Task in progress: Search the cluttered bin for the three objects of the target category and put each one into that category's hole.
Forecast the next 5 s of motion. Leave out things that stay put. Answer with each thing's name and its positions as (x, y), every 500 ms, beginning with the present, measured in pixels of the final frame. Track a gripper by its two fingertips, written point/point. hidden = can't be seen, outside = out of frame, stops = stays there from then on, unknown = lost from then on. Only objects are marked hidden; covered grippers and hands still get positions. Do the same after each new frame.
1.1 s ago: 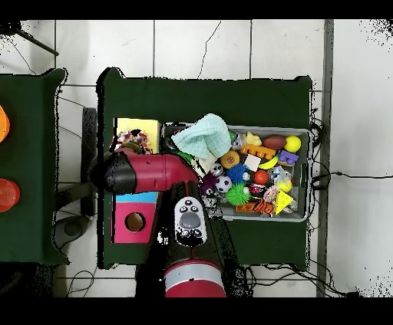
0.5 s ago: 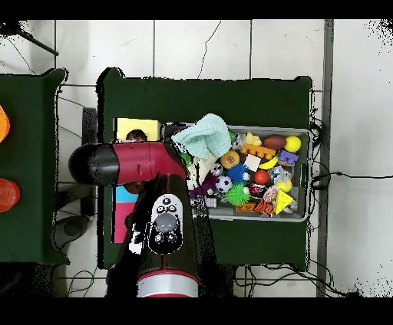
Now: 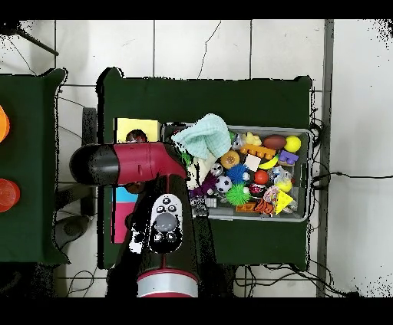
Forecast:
gripper: (136, 156)/(136, 156) (138, 153)/(138, 153) (141, 143)/(141, 143) (142, 132)/(142, 132) stops

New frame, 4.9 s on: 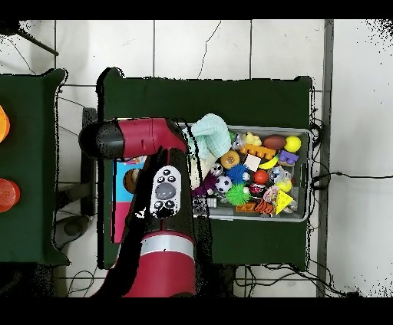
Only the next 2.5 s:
gripper: (142, 132)/(142, 132) (141, 133)/(141, 133) (142, 128)/(142, 128) (150, 123)/(150, 123) (153, 137)/(153, 137) (144, 145)/(144, 145)

